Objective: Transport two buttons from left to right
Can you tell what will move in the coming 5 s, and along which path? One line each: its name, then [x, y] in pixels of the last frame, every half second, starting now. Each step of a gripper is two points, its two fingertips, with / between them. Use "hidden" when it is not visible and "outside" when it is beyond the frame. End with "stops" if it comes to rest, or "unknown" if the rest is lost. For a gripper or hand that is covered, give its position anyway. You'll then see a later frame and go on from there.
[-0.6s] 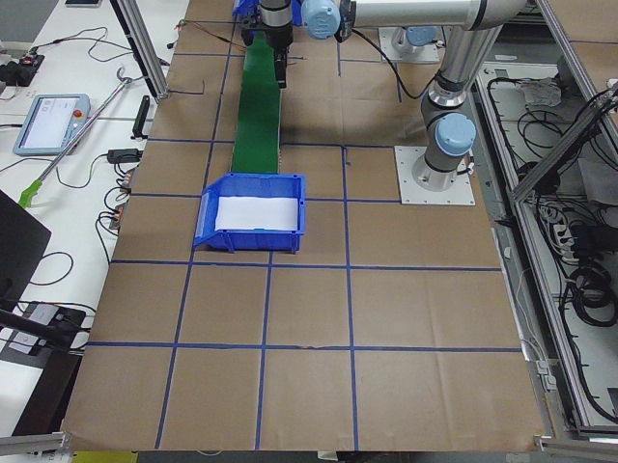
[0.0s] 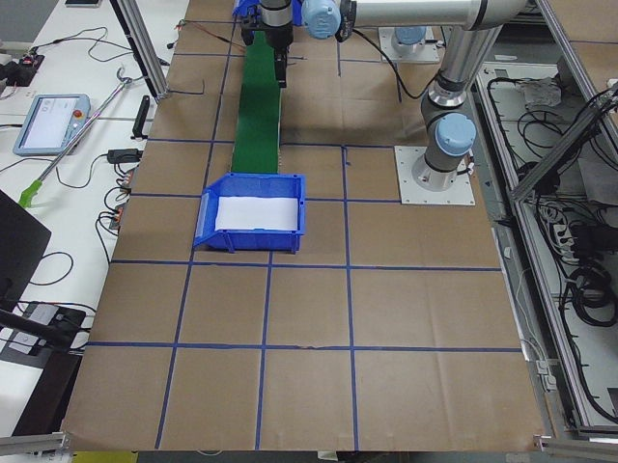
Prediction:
robot's right gripper: outside outside outside [269, 1]/outside [271, 4]/[271, 0] outside outside outside outside outside outside

